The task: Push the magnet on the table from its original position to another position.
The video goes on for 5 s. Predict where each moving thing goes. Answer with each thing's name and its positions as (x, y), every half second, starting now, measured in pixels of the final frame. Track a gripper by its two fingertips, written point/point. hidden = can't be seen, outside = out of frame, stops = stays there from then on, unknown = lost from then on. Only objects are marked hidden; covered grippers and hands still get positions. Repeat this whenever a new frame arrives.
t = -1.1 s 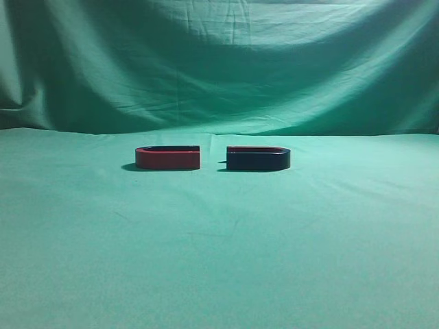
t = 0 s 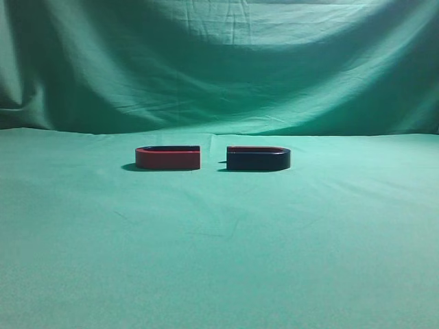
horseshoe magnet with dark blue front: (259, 158) (259, 158) (259, 158) (259, 158) (259, 158) (259, 158) (253, 158) (233, 158) (224, 158) stops
robot's right gripper: outside outside outside outside (386, 83)/(386, 83) (329, 131)/(329, 131) (296, 161)/(296, 161) (263, 156)/(263, 156) (279, 121)/(279, 121) outside outside

